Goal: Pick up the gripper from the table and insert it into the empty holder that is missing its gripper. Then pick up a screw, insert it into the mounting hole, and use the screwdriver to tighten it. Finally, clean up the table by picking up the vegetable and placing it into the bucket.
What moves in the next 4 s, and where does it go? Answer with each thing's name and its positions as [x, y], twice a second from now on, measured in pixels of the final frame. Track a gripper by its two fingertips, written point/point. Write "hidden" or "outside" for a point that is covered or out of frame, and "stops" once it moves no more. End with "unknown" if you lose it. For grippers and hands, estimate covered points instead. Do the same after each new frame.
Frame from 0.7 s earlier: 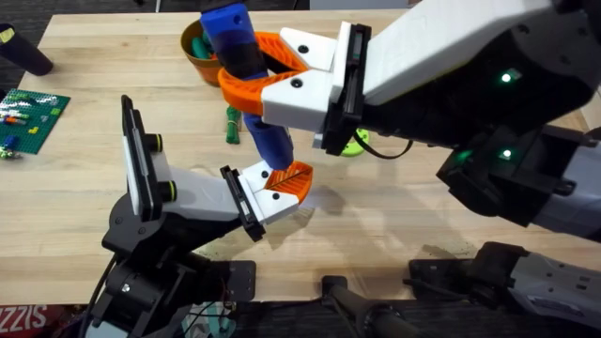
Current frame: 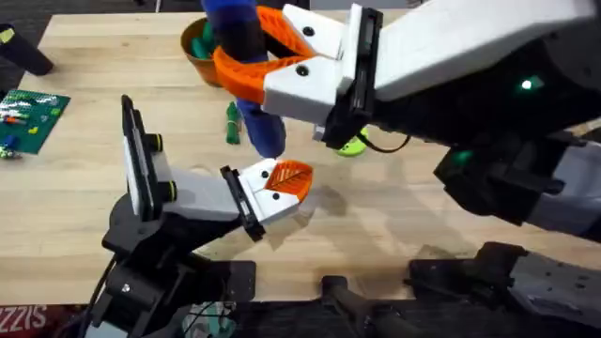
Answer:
blue electric screwdriver: [245, 64] [237, 70] [230, 77] [224, 82] [224, 84] [225, 86] [253, 74] [288, 58] [324, 43]
right gripper: [217, 56]/[240, 16] [210, 64]/[233, 22] [202, 72]/[226, 29] [196, 79]/[220, 35] [197, 82]/[220, 38] [198, 85]/[221, 42] [226, 69]/[249, 31] [262, 48]/[284, 18] [297, 27]/[319, 5]

